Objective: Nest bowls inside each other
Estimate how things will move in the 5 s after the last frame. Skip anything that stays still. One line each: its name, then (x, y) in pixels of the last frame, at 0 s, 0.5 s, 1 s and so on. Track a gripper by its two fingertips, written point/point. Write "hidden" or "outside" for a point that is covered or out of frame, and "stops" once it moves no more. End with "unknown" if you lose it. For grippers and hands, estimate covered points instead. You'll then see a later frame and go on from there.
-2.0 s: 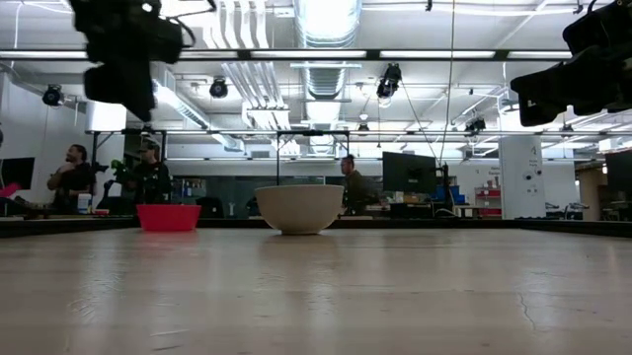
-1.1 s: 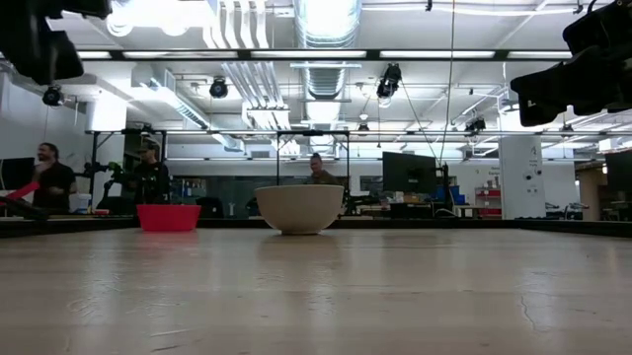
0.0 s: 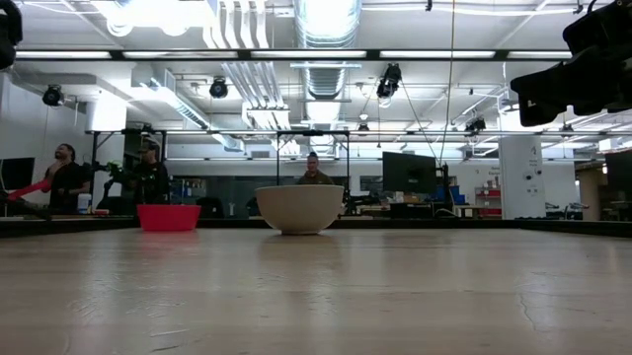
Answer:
green bowl: hidden hidden hidden hidden hidden hidden hidden (2, 45) (67, 55) (148, 66) (209, 82)
left gripper: outside outside outside outside outside outside outside outside outside (107, 61)/(115, 49) (170, 82)/(179, 71)

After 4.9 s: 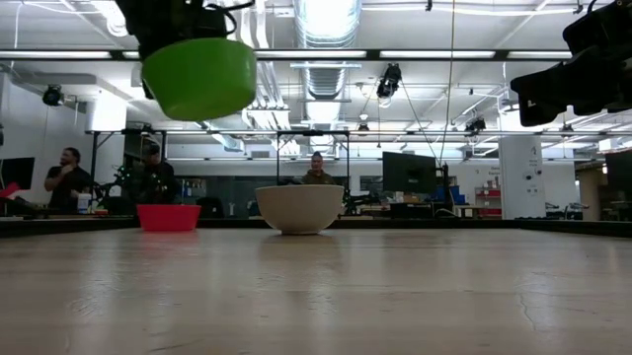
green bowl: (199, 79) (248, 95) (283, 115) (293, 133) (288, 149) (291, 165) (297, 166) (297, 167) (296, 172) (298, 173) (301, 184)
left gripper: (159, 78)/(168, 67) (215, 98)/(223, 89) (252, 117)/(260, 110) (262, 134)/(270, 128) (259, 149)/(267, 144) (262, 162)/(270, 158) (269, 163)/(276, 159) (268, 164)/(276, 160) (266, 169)/(274, 166) (269, 171)/(276, 167) (271, 183)/(278, 179)

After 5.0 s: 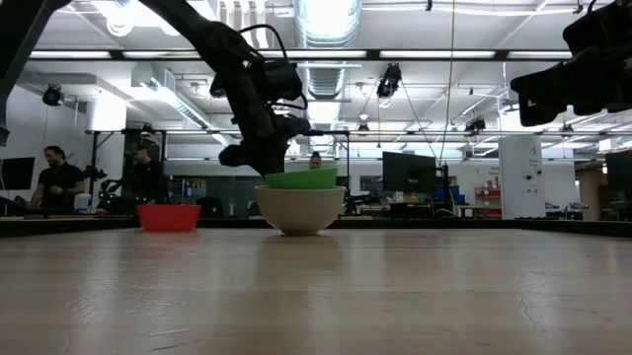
left gripper: (271, 183)/(278, 179) (271, 191)/(278, 188) (273, 189)/(282, 185) (276, 186)/(286, 181) (275, 182)/(286, 176) (258, 169)/(269, 165) (240, 157)/(252, 154) (232, 151)/(244, 149) (217, 159)/(229, 156) (193, 172)/(205, 170) (178, 180)/(193, 177)

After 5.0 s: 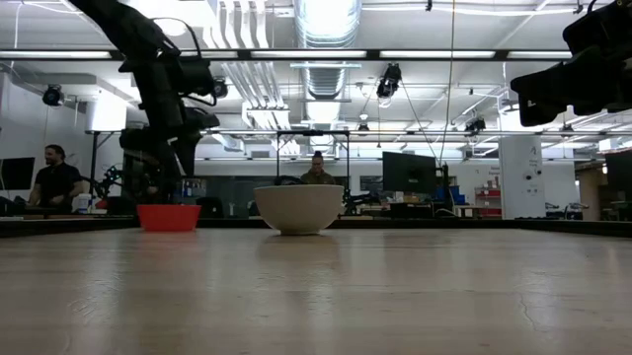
red bowl: (169, 217) (169, 217) (170, 214) (172, 214) (170, 217) (167, 217) (164, 215) (160, 213) (167, 199) (185, 175) (211, 149)
left gripper: (178, 180)/(193, 177) (168, 201)/(184, 196) (161, 207)/(175, 204) (164, 207)/(178, 205) (164, 210)/(176, 208) (171, 216)/(169, 210) (174, 213)/(171, 208) (177, 209)/(175, 204) (186, 191)/(185, 186) (203, 165)/(203, 160) (227, 140)/(228, 135)

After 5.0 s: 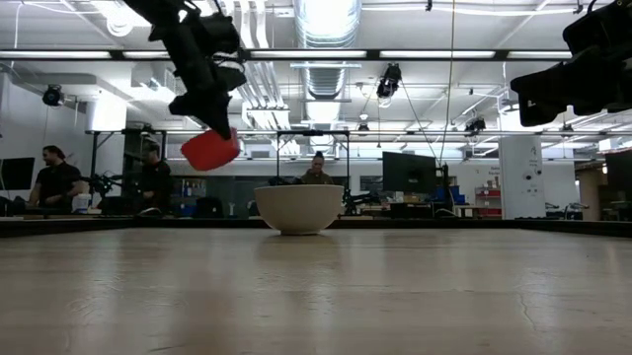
red bowl: (211, 149) (233, 144) (256, 146) (275, 152) (289, 165) (296, 178) (299, 182) (299, 182) (300, 183) (304, 185) (299, 187)
left gripper: (227, 140)/(228, 135) (248, 133)/(248, 129) (269, 135)/(269, 130) (289, 140)/(289, 134) (301, 154)/(301, 148) (308, 169)/(309, 164) (313, 168)/(316, 161) (313, 163)/(320, 157) (312, 164)/(322, 157) (317, 173)/(322, 168) (315, 170)/(322, 165)

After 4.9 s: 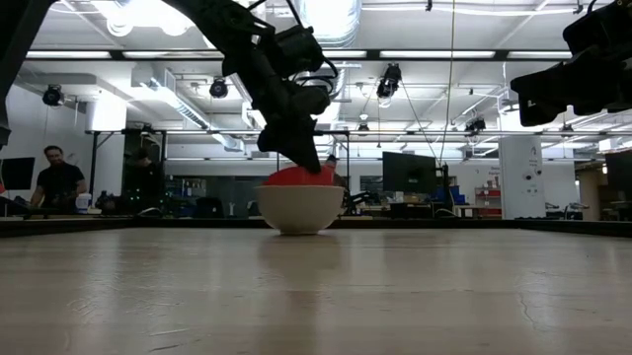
left gripper: (314, 175)/(321, 171) (318, 150)/(326, 144) (322, 125)/(331, 118) (321, 95)/(331, 86) (301, 53)/(309, 41) (268, 38)/(274, 26) (235, 30)/(239, 18) (204, 35)/(205, 23) (188, 46)/(187, 35) (166, 46)/(163, 33) (167, 68)/(164, 54)

